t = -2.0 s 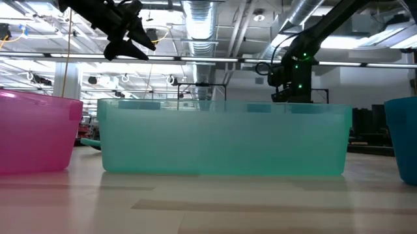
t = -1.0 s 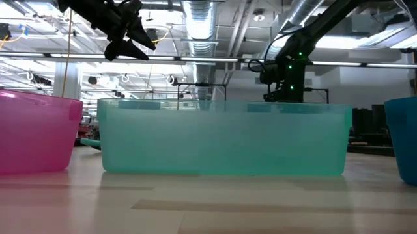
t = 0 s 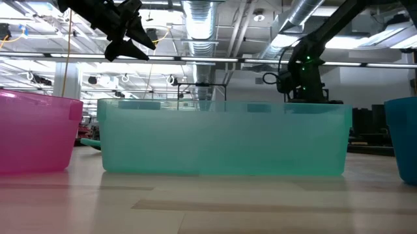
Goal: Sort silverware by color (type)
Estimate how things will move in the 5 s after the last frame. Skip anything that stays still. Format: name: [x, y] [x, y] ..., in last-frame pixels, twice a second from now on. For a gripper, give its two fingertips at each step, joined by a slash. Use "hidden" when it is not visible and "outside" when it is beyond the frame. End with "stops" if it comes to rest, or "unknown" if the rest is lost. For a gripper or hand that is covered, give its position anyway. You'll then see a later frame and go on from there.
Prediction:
robot's left gripper: [148, 59]/[155, 49] [148, 59]/[154, 50] [148, 60]/[154, 50] [148, 60]/[154, 51] [148, 59]/[154, 50] [170, 51]/[175, 40] [216, 70]/[221, 63] [224, 116]/[229, 114] [222, 135]/[227, 139] [220, 143]/[226, 145] [216, 98]/[222, 95]
robot's right gripper: [314, 134]/[329, 133] [321, 142]/[340, 142] [317, 145]/[336, 145] [316, 145]/[336, 145] [313, 143]/[332, 144] [301, 101]/[317, 105] [298, 74]/[311, 80] [293, 71]/[305, 78] [292, 71]/[305, 78] [290, 68]/[302, 76] [296, 105]/[308, 108]

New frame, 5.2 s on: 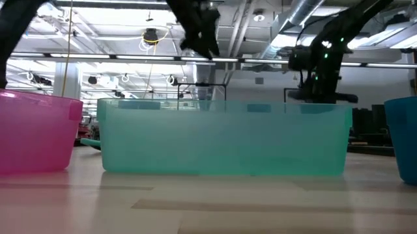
robot's left gripper: [211, 60]/[217, 56] [193, 22]/[200, 17] [187, 27]/[192, 23] [188, 25]/[193, 20] [188, 25]/[193, 21] [188, 26]/[192, 21] [186, 27]/[191, 21] outside outside outside outside
robot's right gripper: [315, 127]/[316, 127] [336, 147]/[337, 147] [295, 134]/[295, 134] [281, 130]/[281, 130] [279, 145]/[279, 145] [276, 152]/[276, 152] [267, 124]/[268, 124] [273, 118]/[279, 118] [291, 150]/[297, 148] [301, 159]/[307, 157] [306, 154]/[307, 154]

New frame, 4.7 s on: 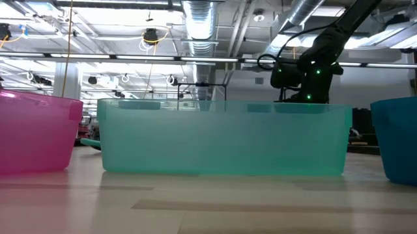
red and gray spoon: hidden hidden hidden hidden [118, 38] [41, 40] [17, 64] [9, 97] [14, 138] [18, 145] [19, 150]
robot's left gripper: outside outside outside outside outside outside outside outside outside outside [131, 4]/outside
robot's right gripper: [305, 159]/[307, 158] [299, 138]/[300, 138] [239, 79]/[240, 80] [186, 61]/[187, 63] [112, 37]/[114, 39] [20, 15]/[23, 18] outside outside outside outside outside

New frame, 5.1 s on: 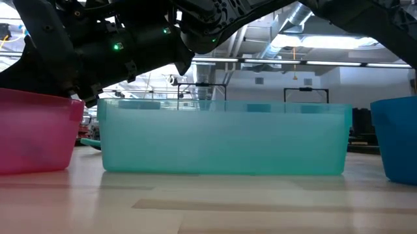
robot's left gripper: [131, 4]/outside [131, 5]/outside [131, 5]/outside [129, 12]/outside [141, 38]/[147, 28] [192, 90]/[192, 90] [212, 131]/[212, 131] [204, 138]/[204, 138] [209, 143]/[209, 143] [224, 107]/[224, 107] outside
robot's right gripper: outside outside/[2, 91] [139, 30]/[146, 34] [213, 92]/[216, 91] [230, 96]/[233, 95] [251, 55]/[251, 55] [259, 35]/[260, 35] [260, 36]/[261, 36] [260, 35]/[260, 36] [260, 41]/[260, 41] [239, 76]/[239, 76]

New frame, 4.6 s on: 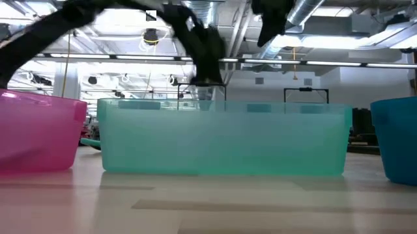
robot's left gripper: [221, 84]/[221, 84] outside outside outside [139, 21]/[142, 12] [138, 29]/[141, 18] [137, 30]/[141, 19] [132, 25]/[135, 14] [116, 44]/[118, 32] [109, 63]/[112, 52] [112, 63]/[113, 50]
robot's right gripper: [258, 46]/[259, 47] [238, 81]/[239, 82] [235, 96]/[238, 98] [229, 110]/[232, 112] [236, 142]/[239, 141] [244, 153]/[246, 152] [247, 154]/[248, 153] [248, 154]/[248, 154] [247, 145]/[248, 145] [231, 118]/[232, 119] [190, 89]/[191, 90]

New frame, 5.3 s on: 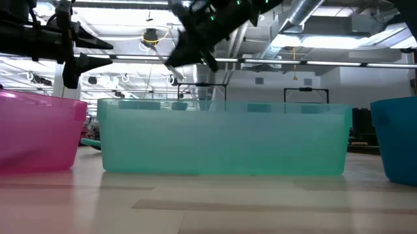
gray-handled utensil: [164, 61] [137, 12] [88, 5] hidden [10, 69] [6, 97] [7, 120] [10, 130] [13, 138] [14, 141] [17, 153]
robot's left gripper: [112, 61]/[113, 49] [112, 63]/[113, 51] [111, 71]/[112, 59] [110, 74]/[112, 62] [109, 76]/[111, 65] [109, 77]/[111, 66] stops
robot's right gripper: [165, 65]/[167, 67] [131, 1]/[133, 4] outside outside outside outside outside outside outside outside outside/[2, 83]

